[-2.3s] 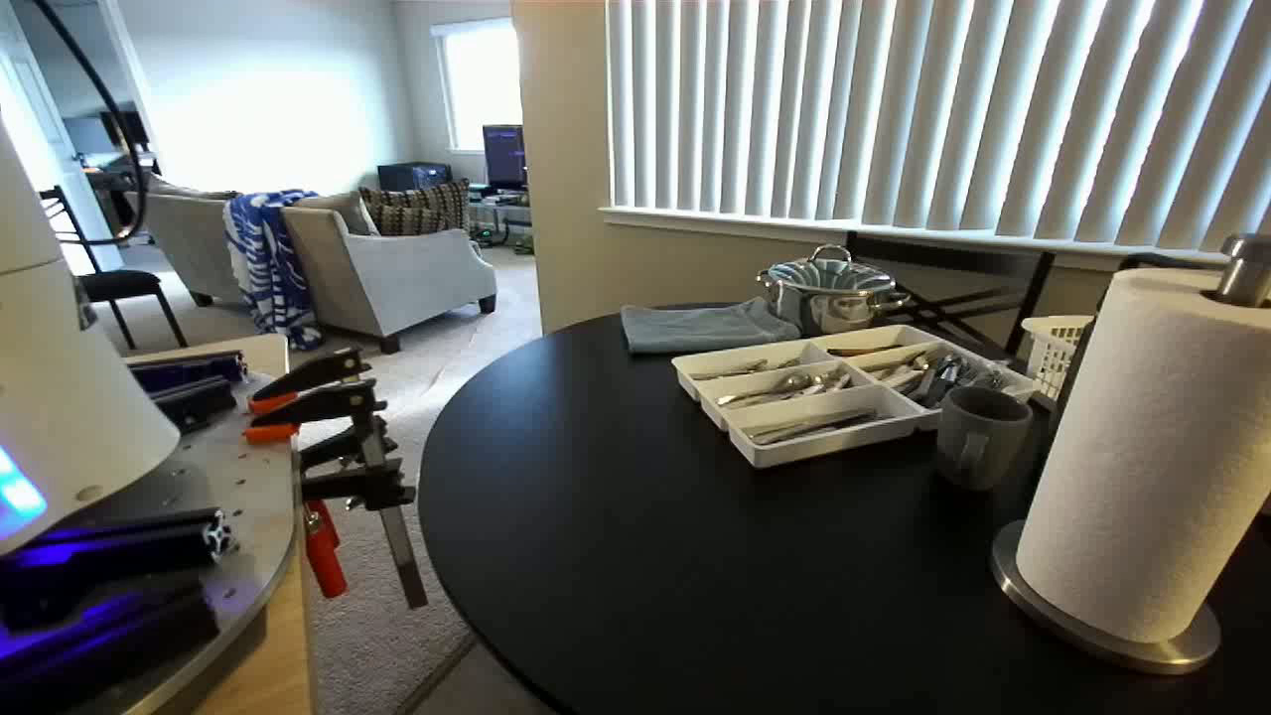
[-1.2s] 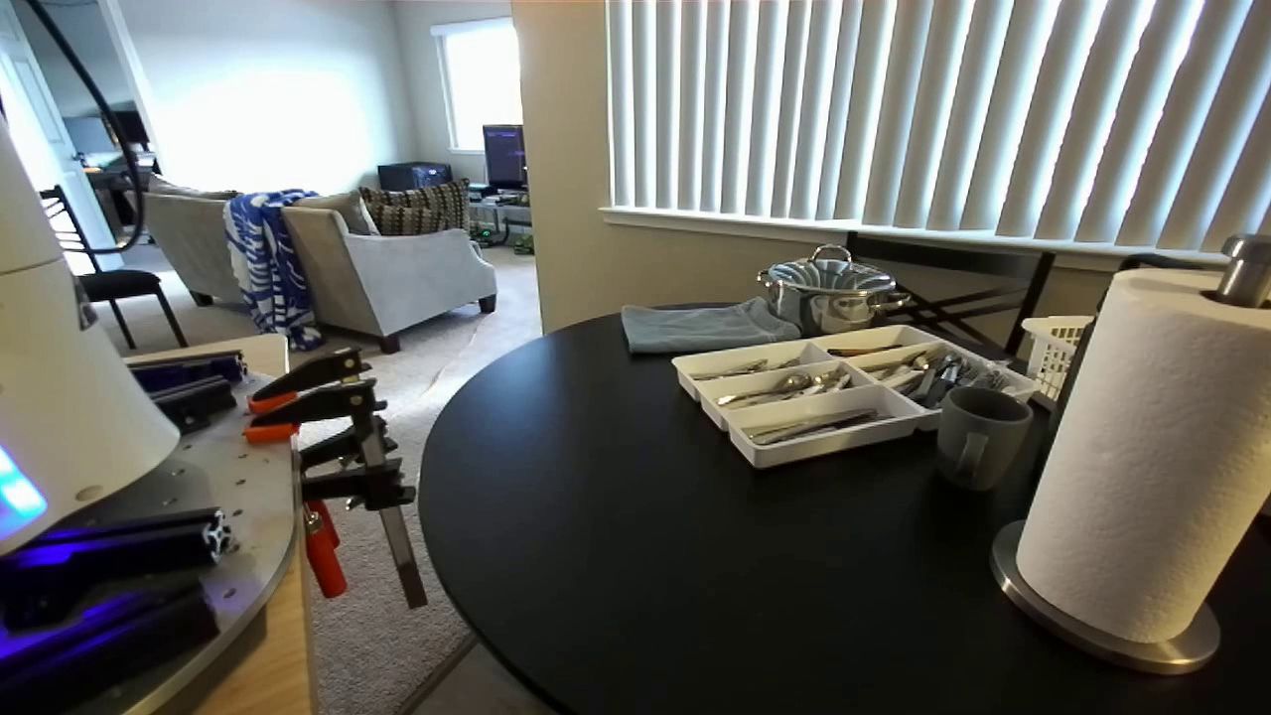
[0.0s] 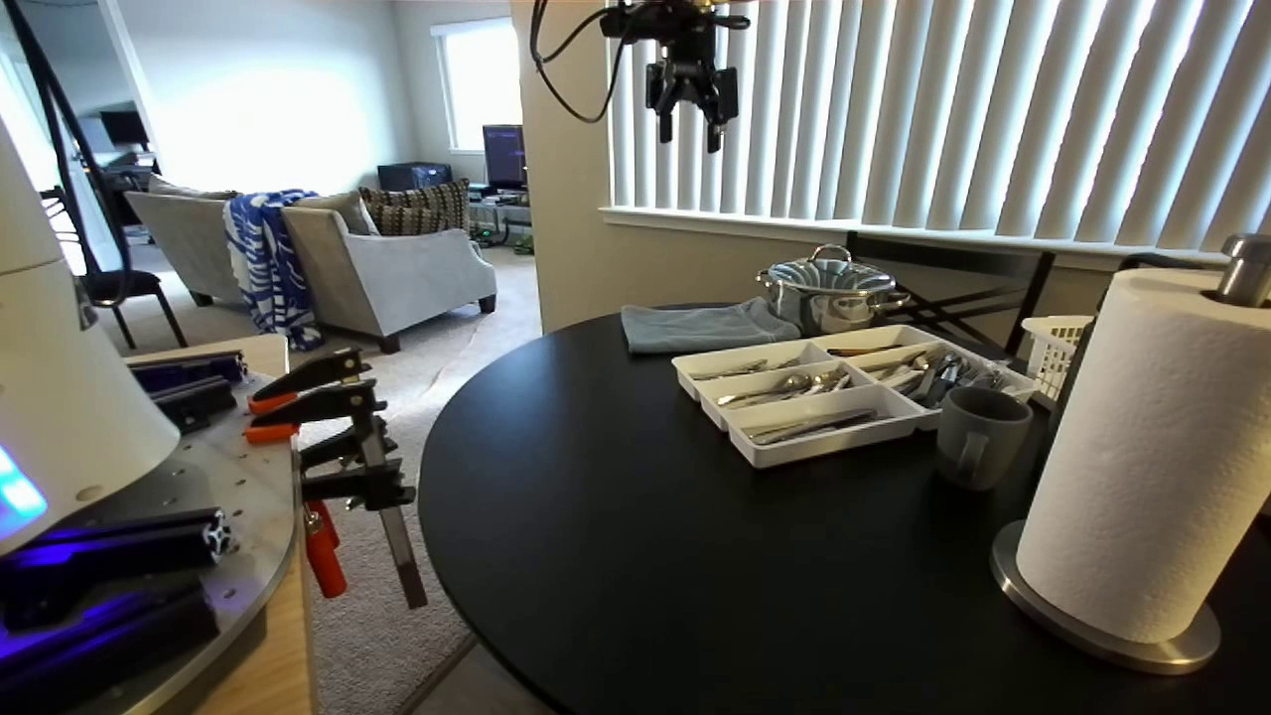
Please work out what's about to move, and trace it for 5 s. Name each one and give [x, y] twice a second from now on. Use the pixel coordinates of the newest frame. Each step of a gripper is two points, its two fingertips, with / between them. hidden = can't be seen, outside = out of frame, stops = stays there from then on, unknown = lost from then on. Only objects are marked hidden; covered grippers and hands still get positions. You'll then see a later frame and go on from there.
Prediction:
gripper: [713, 151]/[670, 142] [715, 150]/[672, 141] [745, 207]/[716, 193] [757, 270]/[733, 253] [759, 288]/[738, 270] [756, 310]/[735, 292] [763, 344]/[739, 325] [758, 352]/[733, 335] [745, 364]/[726, 349] [741, 369]/[724, 355] [741, 376]/[726, 362]

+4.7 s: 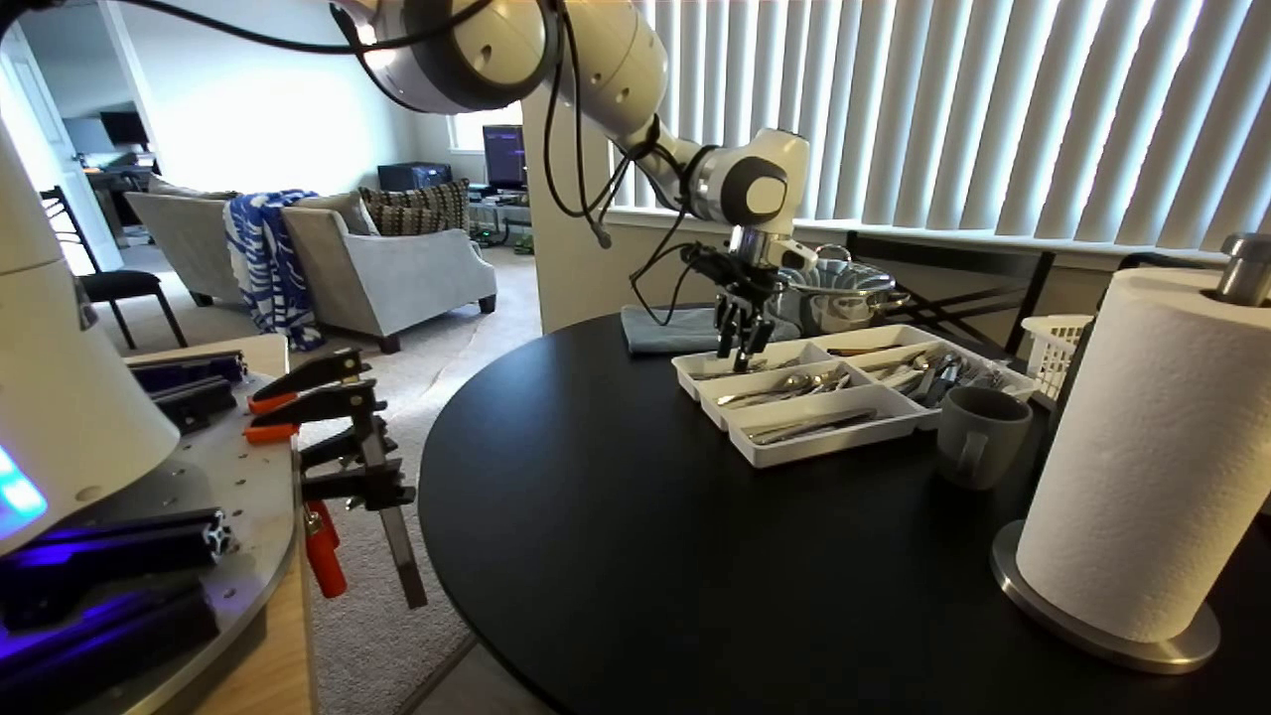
gripper: [740, 372]/[724, 358] [743, 376]/[728, 363] [737, 376]/[723, 363] [730, 372]/[717, 359] [726, 372]/[712, 358] [724, 372]/[708, 356] [734, 341]/[710, 322] [756, 317]/[737, 297] [769, 336]/[753, 315] [759, 357]/[756, 332] [746, 362]/[754, 337]

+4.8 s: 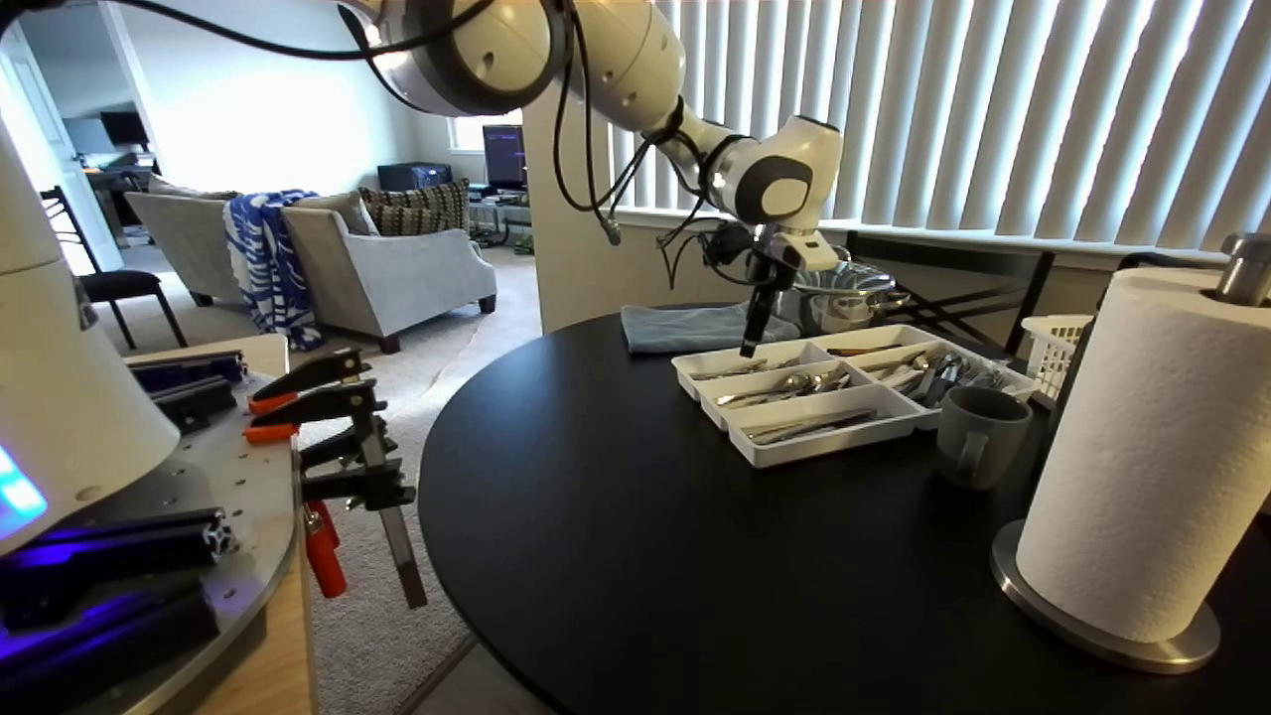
gripper: [747, 356]/[753, 331] [743, 369]/[751, 344] [745, 375]/[753, 351] [743, 376]/[751, 354] [726, 380]/[737, 363] [718, 380]/[724, 372] [720, 379]/[721, 375] [723, 376]/[722, 376] [749, 366]/[746, 361] [739, 391]/[729, 378] [734, 382]/[733, 380]

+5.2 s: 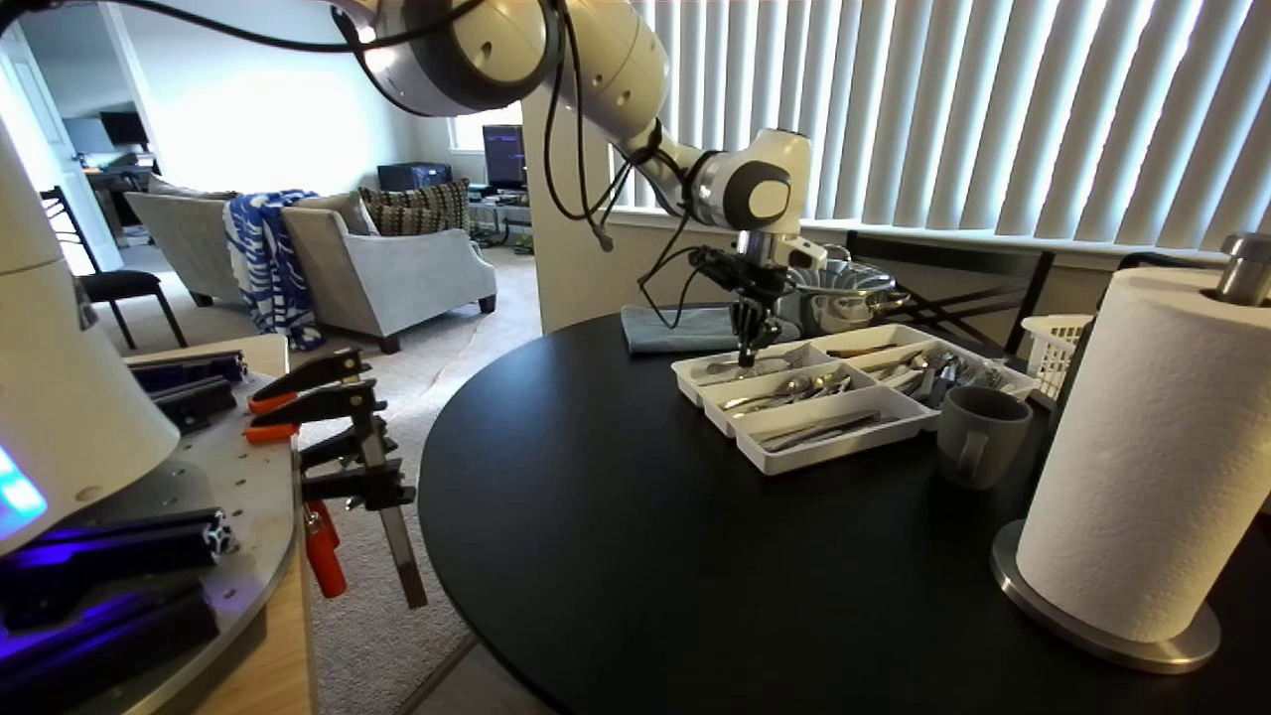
silver fork: [751, 362] [775, 322] [762, 297] [746, 273] [720, 301] [691, 341] [665, 360] [645, 366] [626, 373] [626, 387] [626, 387]
gripper: [746, 368]/[745, 367] [777, 326]/[776, 325] [778, 293]/[777, 293] [747, 273]/[746, 272] [717, 292]/[716, 291] [681, 339]/[680, 338] [660, 366]/[659, 365] [633, 372]/[633, 371] [620, 380]/[620, 379] [604, 402]/[599, 389] [598, 413]/[588, 387]

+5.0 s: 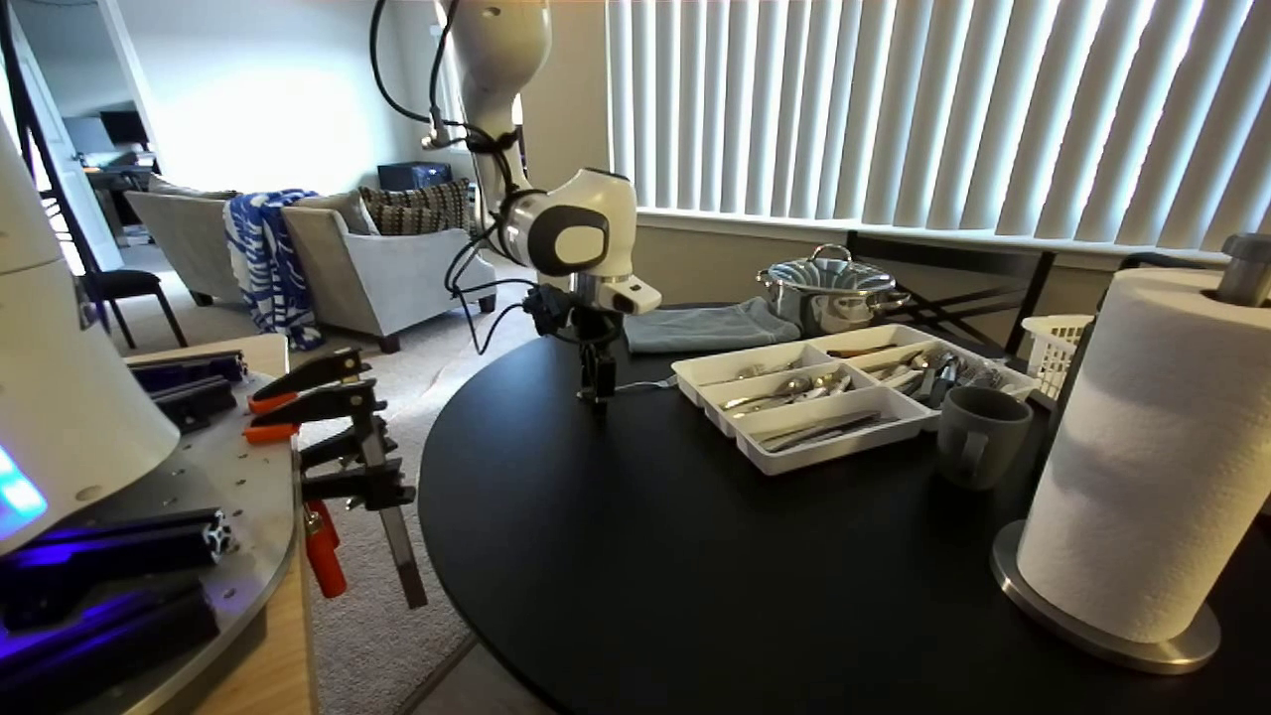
gripper: [598, 413]/[588, 387] [623, 377]/[610, 350] [648, 339]/[637, 315] [719, 331]/[704, 309] [786, 339]/[766, 317] [787, 324]/[769, 301] [792, 327]/[772, 305] [855, 335]/[816, 319] [838, 336]/[790, 317] [814, 341]/[770, 321] [805, 365]/[768, 343]

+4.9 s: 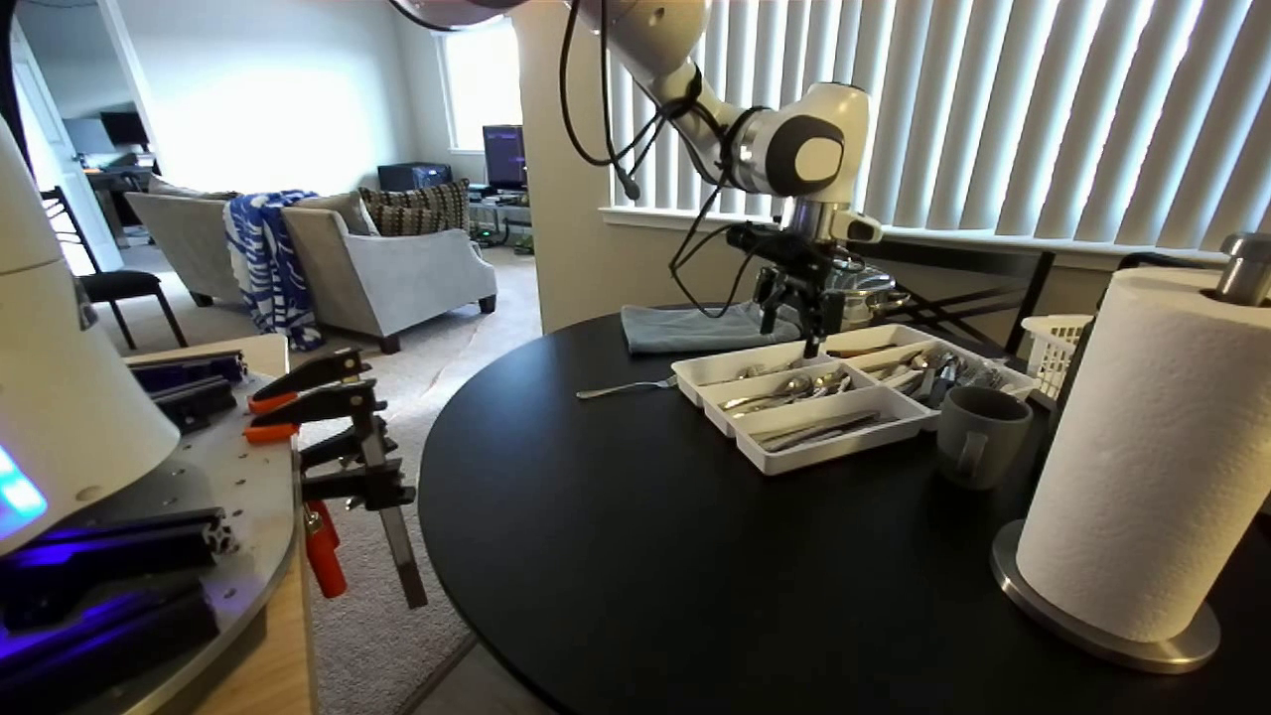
gripper: [809, 357]/[769, 335] [791, 375]/[767, 348] [801, 375]/[788, 349] [803, 382]/[796, 362] [802, 394]/[799, 386] [794, 404]/[793, 403] [794, 407]/[787, 395] [795, 412]/[778, 389] [786, 418]/[773, 403] [786, 405]/[782, 400] [816, 389]/[814, 387]

